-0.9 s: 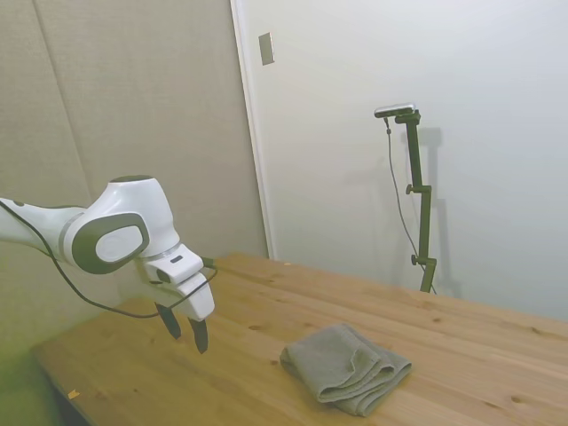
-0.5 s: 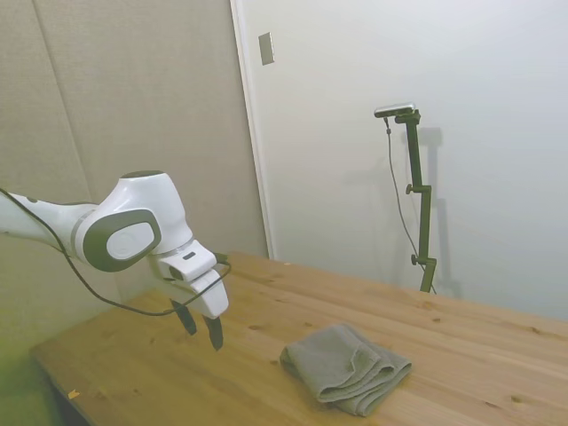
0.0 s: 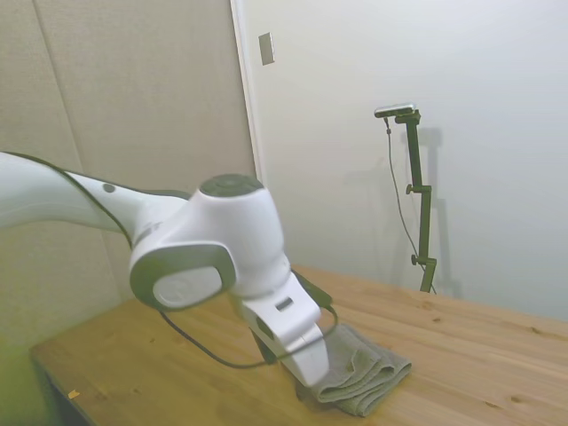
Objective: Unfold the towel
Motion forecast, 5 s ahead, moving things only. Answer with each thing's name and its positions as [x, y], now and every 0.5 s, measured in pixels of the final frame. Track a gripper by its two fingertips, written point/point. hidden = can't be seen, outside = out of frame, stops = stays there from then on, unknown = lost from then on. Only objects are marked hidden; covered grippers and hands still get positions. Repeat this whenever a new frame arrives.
gray towel: [345, 368] [345, 368] [345, 368] [345, 368] [345, 368] [345, 368] [345, 368] [343, 367] [339, 360] [331, 353] [324, 348]
gripper: [301, 393]/[272, 360] [359, 418]/[329, 376] [347, 396]/[318, 359] [336, 394]/[308, 358] [341, 408]/[313, 368] [340, 400]/[313, 366] [331, 392]/[318, 377] [324, 388]/[323, 387] [312, 331]/[312, 331] [278, 290]/[278, 290] [255, 286]/[255, 286]

